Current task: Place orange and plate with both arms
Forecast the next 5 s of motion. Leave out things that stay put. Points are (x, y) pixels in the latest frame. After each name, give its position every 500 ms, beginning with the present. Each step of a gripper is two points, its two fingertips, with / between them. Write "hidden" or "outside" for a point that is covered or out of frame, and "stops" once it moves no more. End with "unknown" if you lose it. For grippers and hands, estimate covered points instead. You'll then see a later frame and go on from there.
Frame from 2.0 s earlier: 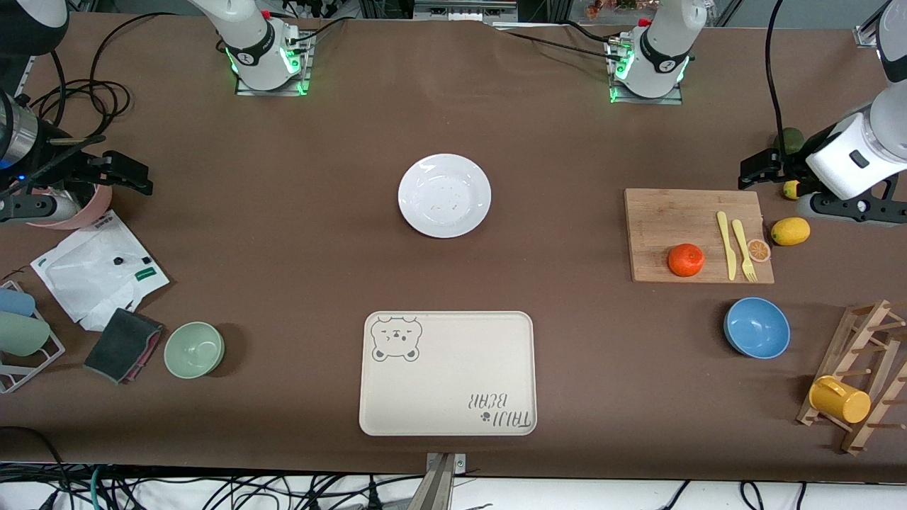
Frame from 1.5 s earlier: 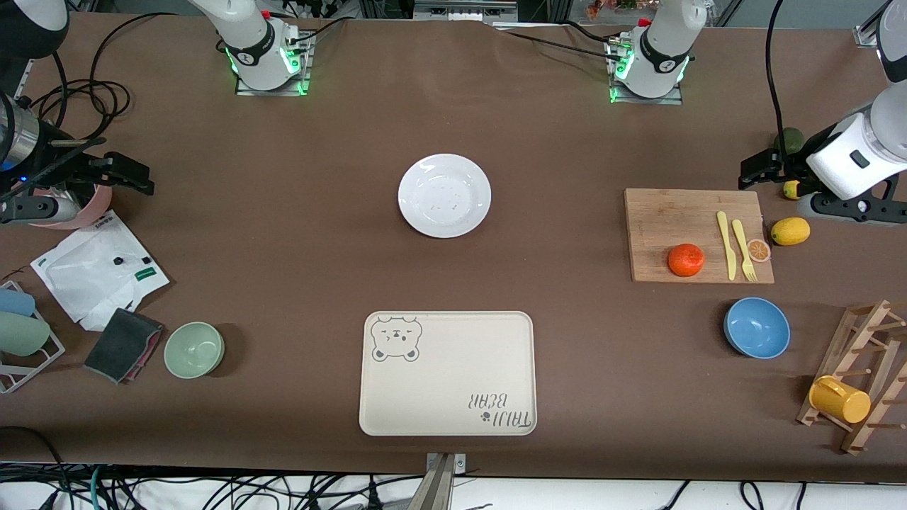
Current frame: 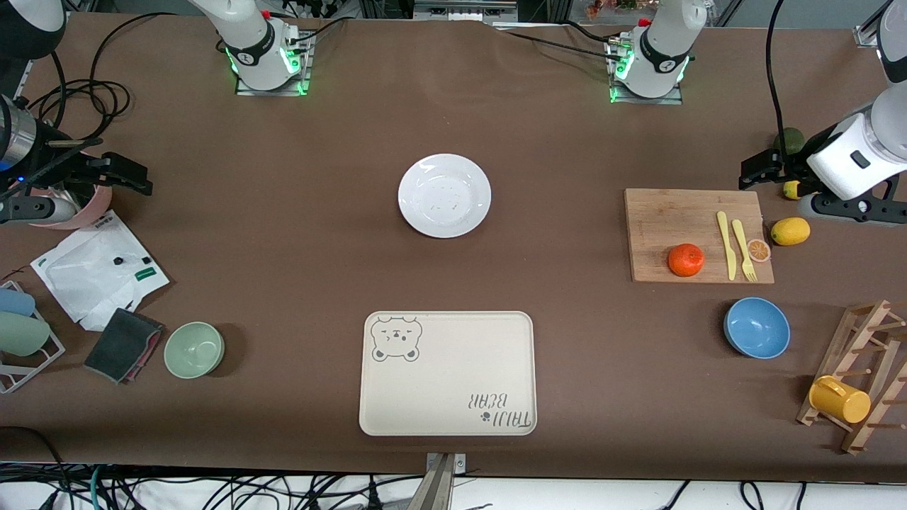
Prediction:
robot's left gripper: (742, 183)/(796, 190) (757, 187)/(810, 191) (738, 230)/(784, 232) (698, 261)/(740, 264) (674, 261)/(712, 264) (670, 261)/(707, 265) (667, 259)/(702, 263) (668, 259)/(698, 262) (664, 266)/(695, 270) (615, 255)/(647, 256) (533, 222)/(564, 217)

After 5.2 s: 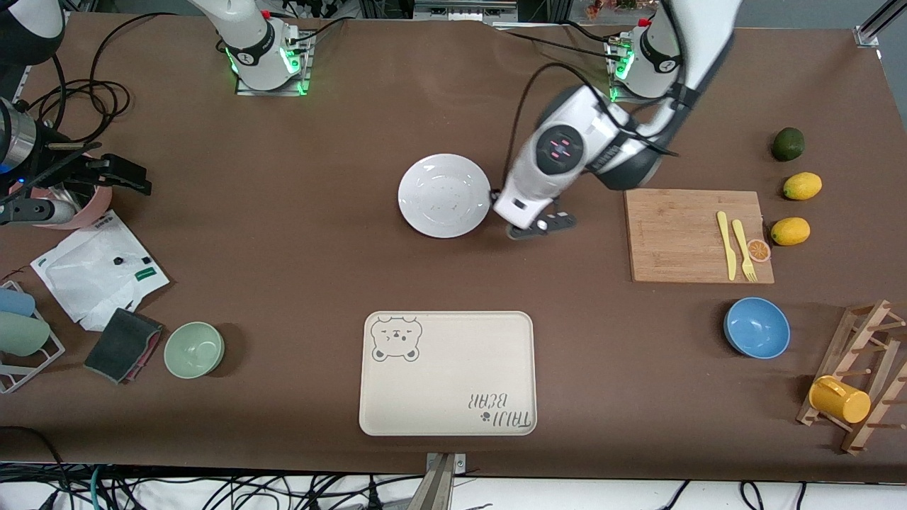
robot's left gripper: (501, 202)/(532, 197) (434, 183)/(463, 175) (428, 192)/(455, 184) (429, 193)/(456, 185) (426, 198)/(459, 188) (448, 213)/(484, 198) (503, 229)/(544, 216) (571, 238)/(618, 233) (641, 234)/(692, 242) (702, 194)/(758, 205) (720, 192)/(776, 202)
robot's right gripper: (93, 191)/(147, 190) (92, 191)/(145, 190) (92, 191)/(145, 190) (92, 191)/(145, 190) (92, 191)/(145, 190) (92, 192)/(145, 192) (95, 193)/(147, 192) (96, 191)/(148, 189) (101, 192)/(154, 189) (108, 190)/(160, 187) (147, 178)/(196, 170)

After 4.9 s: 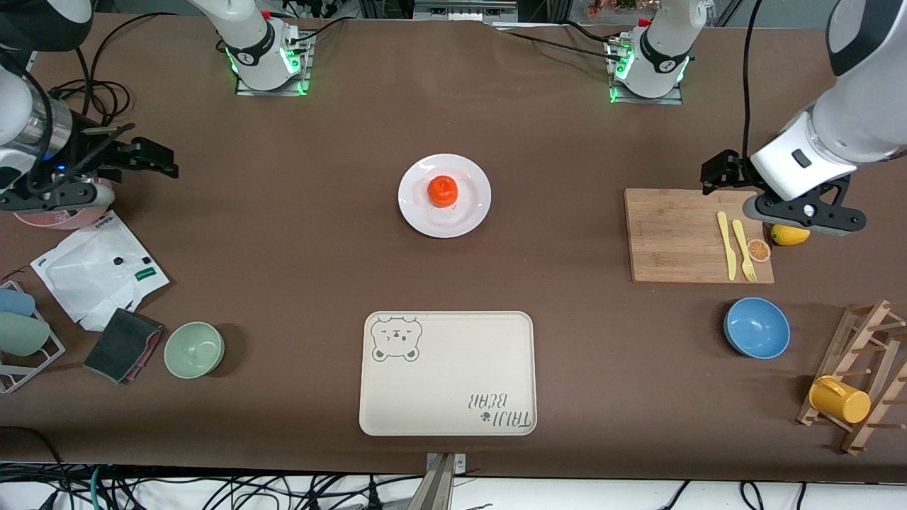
robot's left gripper: (708, 189)/(764, 200) (731, 197)/(787, 207) (730, 197)/(789, 209) (740, 198)/(799, 211) (731, 188)/(785, 199) (745, 191)/(800, 198) (773, 189)/(828, 192) (748, 186)/(804, 192) (736, 183)/(792, 191) (739, 181)/(796, 189) (742, 178)/(798, 186)
robot's right gripper: (126, 178)/(176, 173) (224, 193)/(262, 181) (290, 224)/(318, 212) (324, 221)/(346, 209) (359, 215)/(381, 203) (371, 209)/(391, 197) (388, 206)/(407, 194) (396, 203)/(414, 194) (402, 202)/(414, 195) stops

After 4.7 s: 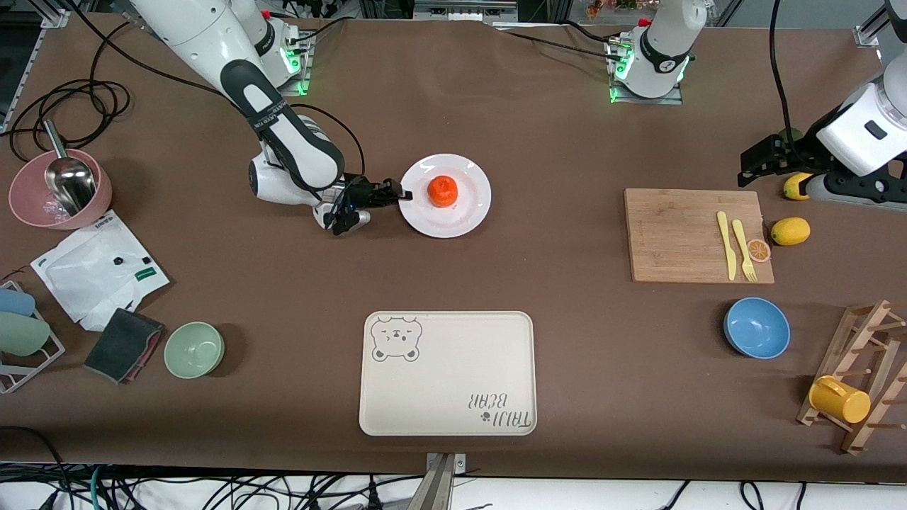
orange fruit: (442, 191) (444, 191) (446, 201) (449, 226) (451, 252) (454, 302) (455, 330) (455, 341) (456, 350) stops
white plate: (445, 195) (447, 195) (448, 205) (450, 231) (452, 256) (455, 307) (456, 336) (456, 348) (456, 357) stops
robot's left gripper: (741, 181)/(797, 189) (746, 178)/(803, 185) (747, 170)/(805, 177) stops
robot's right gripper: (406, 199)/(412, 195) (408, 197)/(410, 196) (410, 197)/(411, 196) (409, 214)/(410, 213) (413, 241)/(414, 241) (415, 292)/(416, 292) (419, 330)/(420, 330) (424, 337)/(425, 337) (419, 338)/(423, 340) (416, 327)/(426, 326) (395, 323)/(408, 320)

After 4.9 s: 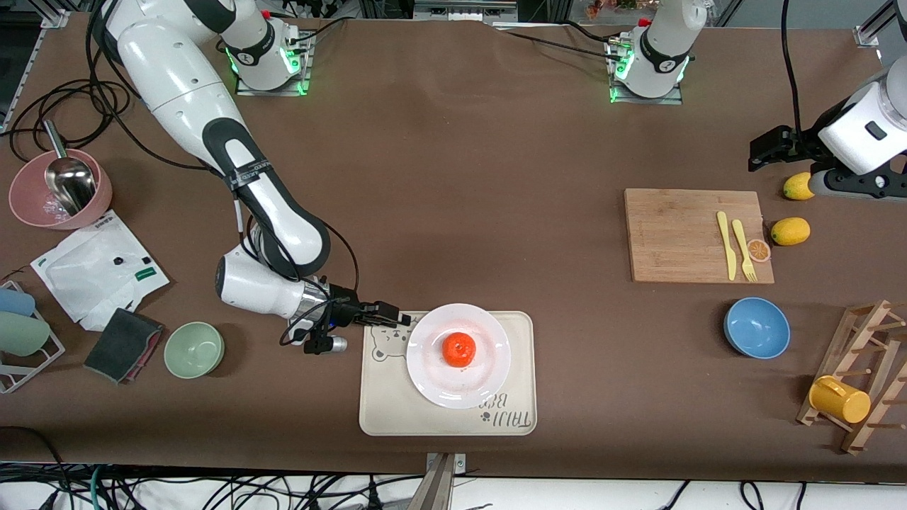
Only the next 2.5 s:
robot's right gripper: (397, 323)/(410, 321) (362, 314)/(385, 307) (296, 273)/(327, 260) (221, 233)/(262, 219) (159, 201)/(211, 186) (141, 184)/(196, 169)

